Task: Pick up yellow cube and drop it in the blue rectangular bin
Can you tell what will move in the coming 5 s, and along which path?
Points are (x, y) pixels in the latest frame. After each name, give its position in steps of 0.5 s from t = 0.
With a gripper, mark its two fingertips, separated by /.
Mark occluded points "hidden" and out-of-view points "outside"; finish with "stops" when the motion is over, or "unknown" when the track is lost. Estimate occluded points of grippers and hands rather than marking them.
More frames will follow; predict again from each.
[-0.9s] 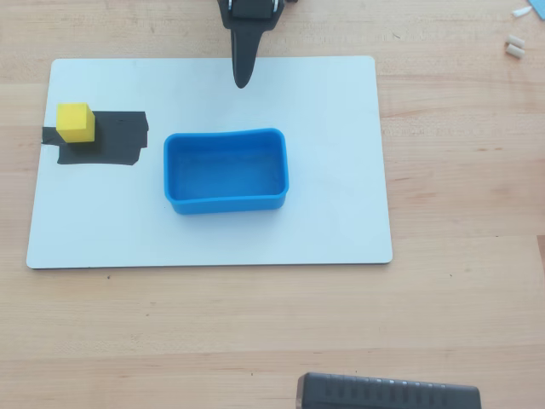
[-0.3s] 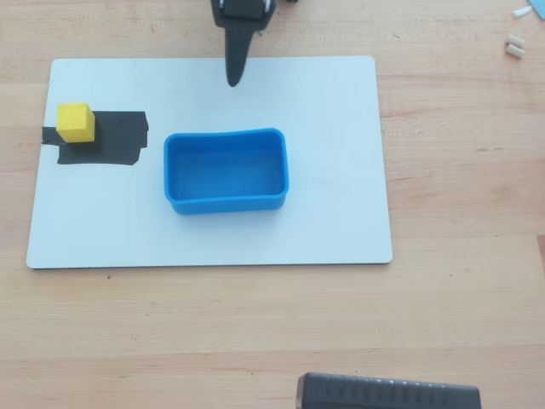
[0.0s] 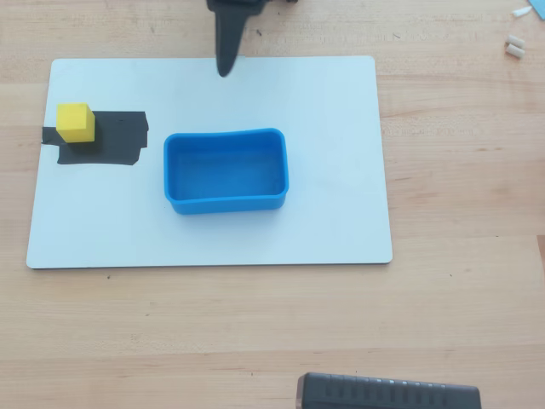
yellow cube: (76, 123) (76, 123) (76, 123) (76, 123) (76, 123) (77, 120) (141, 113) (204, 105) (225, 120) (227, 161) (230, 181)
gripper: (222, 75)/(222, 75) (166, 57)/(166, 57) (105, 89)/(105, 89) (62, 87)/(53, 117) (84, 107)/(76, 153) (89, 112)/(85, 137) (125, 98)/(117, 124) (207, 91)/(204, 117) (233, 122)/(234, 145) (231, 136)/(232, 161) (247, 99)/(248, 107)

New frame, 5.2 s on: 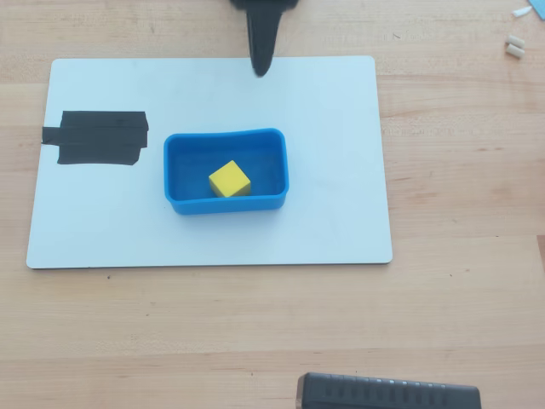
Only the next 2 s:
gripper: (260, 73)/(260, 73) (274, 81)/(274, 81) (252, 94)/(252, 94) (245, 94)/(245, 94) (245, 94)/(245, 94)

